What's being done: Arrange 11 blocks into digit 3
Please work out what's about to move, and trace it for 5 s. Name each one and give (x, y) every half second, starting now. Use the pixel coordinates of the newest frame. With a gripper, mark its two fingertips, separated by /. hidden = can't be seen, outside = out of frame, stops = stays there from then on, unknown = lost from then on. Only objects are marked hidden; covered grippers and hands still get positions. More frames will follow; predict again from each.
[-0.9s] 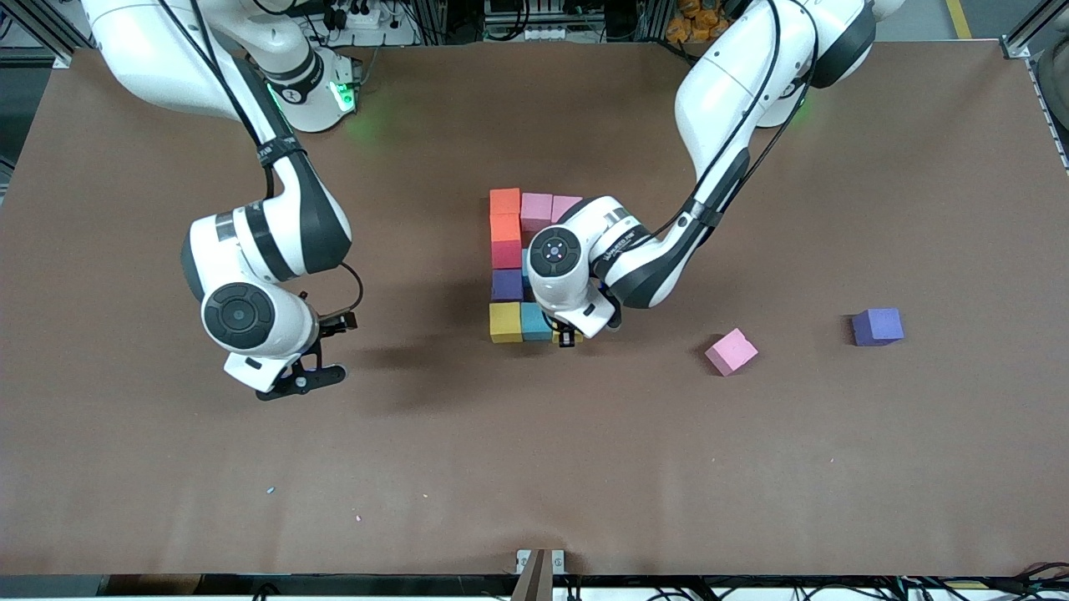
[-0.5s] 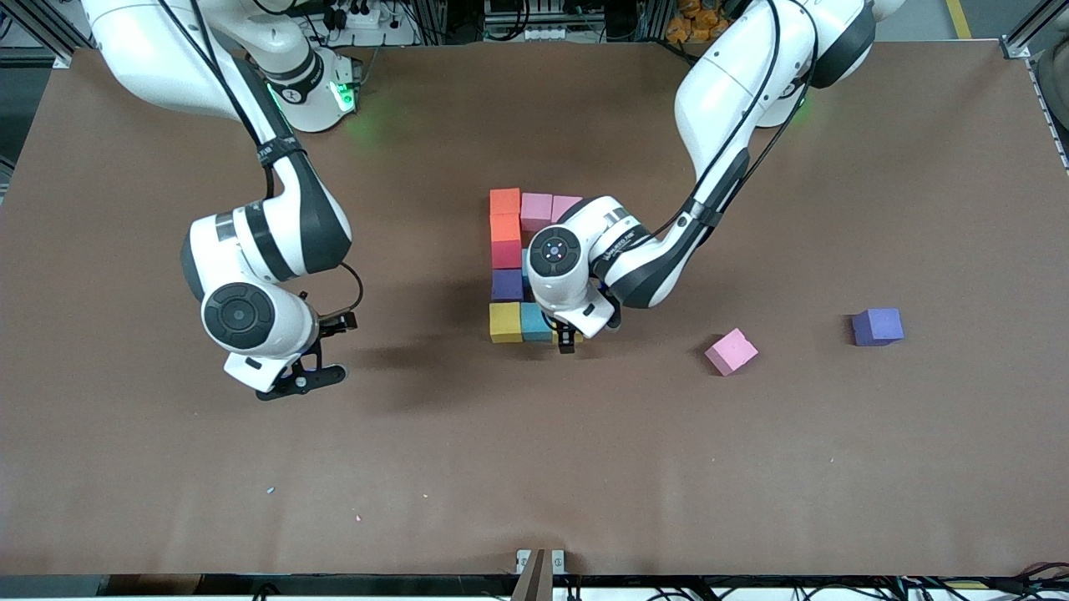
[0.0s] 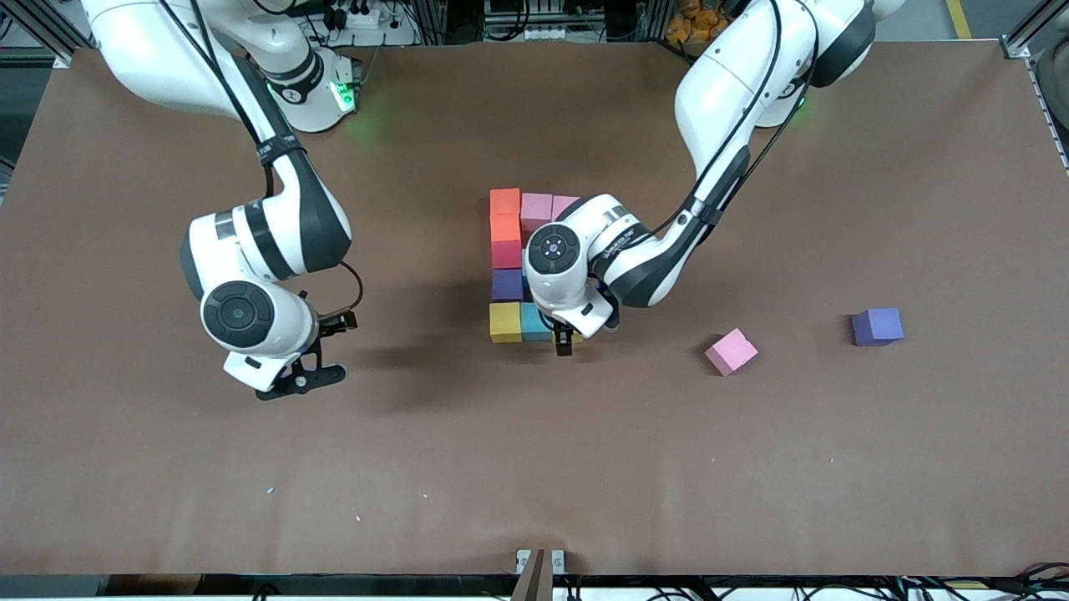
robot's left gripper: (566, 345)/(563, 303) (562, 342)/(560, 299) (561, 329)/(561, 283) (568, 306)/(573, 258) (604, 299)/(616, 248) (639, 301)/(657, 249) (669, 301)/(696, 251) (751, 284)/(792, 238) (845, 256)/(904, 225) (886, 238)/(956, 223) (888, 216)/(962, 211)
robot's right gripper: (289, 339)/(341, 327) (284, 339)/(337, 327) (283, 335)/(336, 322) (281, 330)/(334, 317) (281, 330)/(334, 317) (281, 330)/(334, 317) (280, 329)/(334, 317) (278, 327)/(332, 315) (278, 325)/(332, 312) (276, 325)/(331, 312) (238, 309)/(299, 298)

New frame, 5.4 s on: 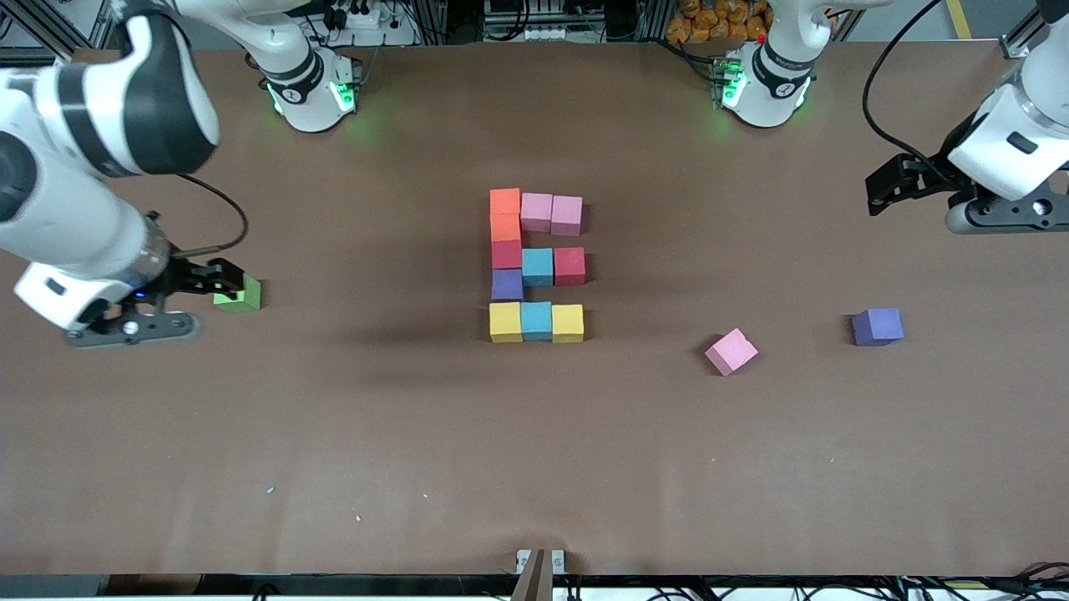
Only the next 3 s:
robot's right gripper: (167, 301)/(234, 294) (92, 291)/(161, 282) (72, 277)/(142, 269) (82, 270)/(149, 261) stops

